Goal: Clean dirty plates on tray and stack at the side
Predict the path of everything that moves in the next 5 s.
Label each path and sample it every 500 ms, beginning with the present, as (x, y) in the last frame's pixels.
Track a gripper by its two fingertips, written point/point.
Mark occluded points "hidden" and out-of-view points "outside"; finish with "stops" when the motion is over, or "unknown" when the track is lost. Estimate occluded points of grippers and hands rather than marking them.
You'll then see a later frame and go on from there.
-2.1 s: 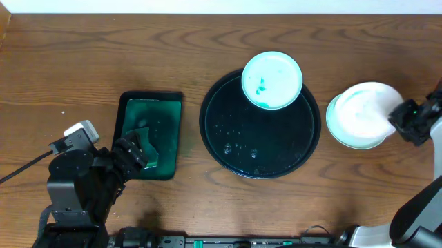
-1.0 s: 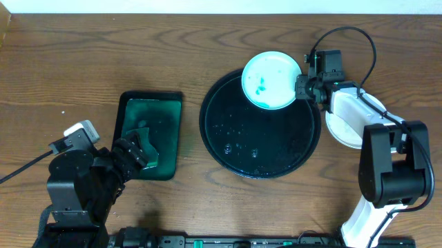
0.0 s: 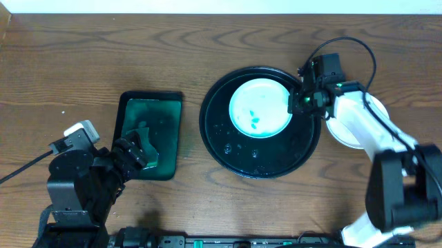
pale green stained plate: (260, 108) (257, 130) (255, 133) (255, 133) (255, 133) (255, 133) (255, 133) (255, 133) (255, 133) (253, 133) (250, 134)
green sponge: (142, 148) (142, 148) (143, 149) (143, 150) (144, 151) (145, 150) (147, 149) (147, 147) (143, 139) (177, 126) (237, 126)
robot's left gripper: (108, 149)/(135, 133) (108, 149)/(135, 133) (109, 148)/(133, 130) (116, 160)/(140, 140) (129, 154)/(152, 141) (148, 142)/(149, 142) (150, 141)/(151, 141) (146, 135)/(147, 135) (142, 139)/(144, 138) (174, 104)/(176, 104) (240, 118)/(241, 118)
robot's right gripper: (291, 106)/(291, 106) (285, 133)/(285, 133) (286, 118)/(297, 117) (279, 113)/(291, 111) (279, 114)/(292, 111) (279, 114)/(292, 112) (279, 114)/(292, 112) (290, 109)/(301, 109) (279, 118)/(290, 116) (275, 127)/(275, 127) (276, 128)/(276, 128)

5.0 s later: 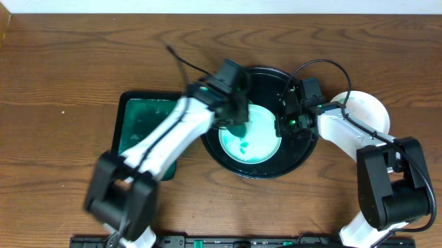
pale green stained plate: (250, 134) (250, 134) (250, 134) (249, 133) (248, 133) (248, 132) (248, 132) (248, 132) (246, 127) (242, 118) (238, 109)
green sponge: (237, 126) (233, 139) (259, 134) (256, 135) (252, 136) (242, 140) (205, 131) (153, 137) (134, 146) (138, 146) (142, 145)
robot's left gripper: (240, 118)/(241, 118) (228, 134)/(229, 134) (265, 130)/(266, 129) (255, 143)/(257, 143) (229, 131)/(230, 131) (259, 145)/(260, 145) (221, 129)/(223, 129) (128, 120)/(130, 120) (131, 144)/(138, 139) (115, 142)/(137, 127) (109, 156)/(134, 138)
robot's right gripper: (276, 128)/(276, 128) (276, 128)/(276, 128) (276, 128)/(276, 128) (276, 129)/(276, 129) (275, 129)/(275, 129) (275, 129)/(275, 129) (276, 129)/(276, 129) (276, 129)/(276, 129) (275, 128)/(275, 128) (258, 94)/(258, 94) (201, 90)/(201, 90)

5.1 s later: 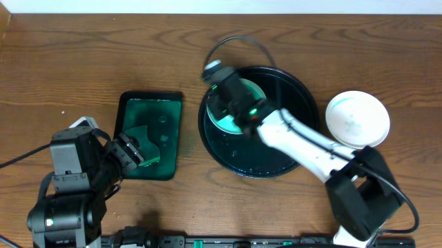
pale green stained plate: (237, 106) (237, 106) (233, 110) (195, 102) (151, 92) (148, 90) (152, 89) (179, 91) (268, 102) (351, 113) (350, 116)
robot's left gripper: (110, 158)/(134, 140) (114, 154)/(138, 137) (116, 154)/(140, 137) (117, 155)/(141, 138) (119, 161)/(143, 144) (119, 161)/(143, 144) (119, 161)/(143, 144) (119, 161)/(143, 144) (119, 159)/(143, 143) stops
robot's right gripper: (214, 93)/(221, 89) (259, 101)/(271, 101) (259, 105)/(259, 105) (207, 78)/(207, 78) (172, 76)/(172, 76) (173, 66)/(173, 66) (173, 64)/(173, 64) (192, 76)/(192, 76) (304, 64)/(304, 64) (379, 130)/(379, 130) (379, 107)/(383, 111)

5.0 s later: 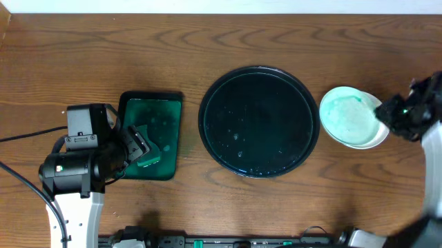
robot's left gripper: (118, 157)/(143, 140) (118, 154)/(142, 137) (104, 144)/(138, 131) (104, 144)/(138, 131) (104, 144)/(138, 131) (104, 144)/(138, 131) (104, 144)/(138, 131) (104, 144)/(138, 131) (96, 133)/(135, 129) (118, 140)/(153, 141) (124, 140)/(157, 141)
robot's right gripper: (376, 109)/(382, 115) (346, 105)/(346, 105) (286, 99)/(311, 91) (280, 111)/(311, 92) (297, 138)/(334, 119) (295, 153)/(330, 137) stops

